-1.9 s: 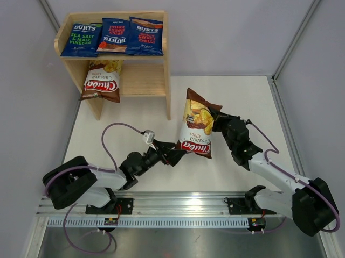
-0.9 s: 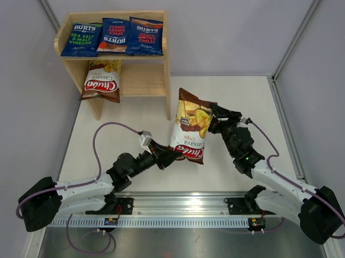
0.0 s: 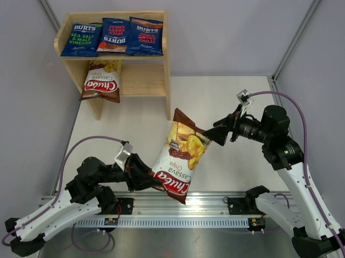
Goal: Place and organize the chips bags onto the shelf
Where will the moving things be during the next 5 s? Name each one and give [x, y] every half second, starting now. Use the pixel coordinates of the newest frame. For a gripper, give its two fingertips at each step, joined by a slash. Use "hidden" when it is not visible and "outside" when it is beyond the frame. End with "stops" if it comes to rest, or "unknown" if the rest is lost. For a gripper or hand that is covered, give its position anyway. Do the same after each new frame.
brown Chuba cassava chips bag: [181, 156] [186, 180] [193, 184] [195, 182] [192, 173] [188, 161] [182, 144] [181, 146] [181, 152] [181, 153] [172, 146]
robot's left gripper: [163, 178]/[163, 181] [158, 195]/[156, 199] [164, 193]/[162, 197] [165, 188]/[164, 191] [160, 163]/[161, 181] [135, 143]/[140, 157] [149, 155]/[148, 174] [155, 156]/[148, 179] [154, 154]/[147, 176] [157, 157]/[151, 174] [155, 158]/[154, 163]
robot's right gripper: [204, 133]/[214, 124] [209, 166]/[205, 151] [213, 178]/[206, 165] [209, 174]/[206, 166] [208, 168]/[206, 161] [206, 157]/[205, 152] [201, 131]/[200, 128] [203, 134]/[200, 130] [203, 140]/[199, 136] [199, 138]/[197, 134] [199, 137]/[198, 126]

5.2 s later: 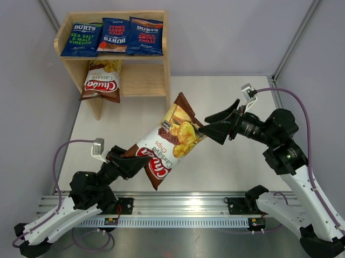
brown Chuba cassava chips bag: [167, 142] [152, 135] [131, 120] [132, 108] [136, 99] [141, 90] [145, 82] [147, 77] [149, 73] stops
robot's left gripper: [150, 153]/[150, 156] [141, 146]/[143, 145] [122, 134]/[123, 134] [128, 124]/[131, 123] [126, 112]/[128, 110] [135, 106]/[137, 103] [139, 94]/[140, 92] [141, 88]/[143, 85] [143, 86]/[144, 83] [144, 83]/[146, 80] [142, 91]/[148, 81]
robot's right gripper: [200, 129]/[205, 119] [209, 127]/[222, 120] [210, 128]/[224, 121] [210, 130]/[223, 122] [216, 135]/[226, 124] [218, 138]/[228, 126] [216, 140]/[225, 128] [215, 140]/[224, 127] [212, 140]/[221, 128] [211, 140]/[220, 128] [209, 141]/[218, 129]

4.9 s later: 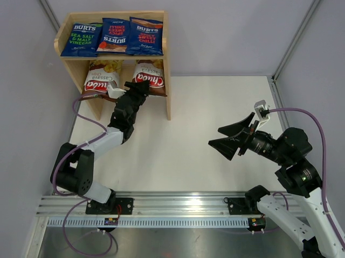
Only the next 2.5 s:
robot's left gripper: [142, 89]/[147, 81] [135, 100]/[143, 87] [105, 123]/[122, 113] [95, 139]/[117, 136] [91, 141]/[112, 138] [91, 140]/[113, 137]
robot's right gripper: [209, 141]/[218, 129] [209, 141]/[218, 129] [218, 124]/[234, 122] [230, 124]/[251, 125] [240, 130]/[262, 130] [242, 133]/[264, 133]

